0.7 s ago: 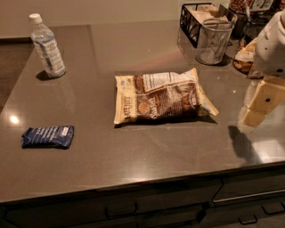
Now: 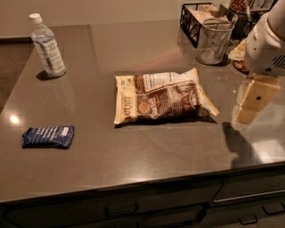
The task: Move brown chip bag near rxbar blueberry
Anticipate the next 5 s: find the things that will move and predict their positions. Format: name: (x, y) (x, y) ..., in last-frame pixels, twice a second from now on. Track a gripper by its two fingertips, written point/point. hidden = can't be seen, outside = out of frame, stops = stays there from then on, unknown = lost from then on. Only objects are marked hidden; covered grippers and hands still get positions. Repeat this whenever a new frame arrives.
brown chip bag: (161, 97) (161, 97) (161, 97) (161, 97) (161, 97) (160, 99) (157, 101) (147, 100) (130, 100) (111, 104) (97, 117)
robot gripper: (238, 128)/(232, 76) (226, 125)/(219, 77) (213, 123)/(205, 78) (201, 121)/(193, 80) (191, 122)/(183, 82) (183, 115)/(179, 89) (175, 106)/(175, 95) (167, 96)/(167, 87) (153, 90)/(152, 82) (135, 92)/(134, 83) (122, 102)/(120, 93)

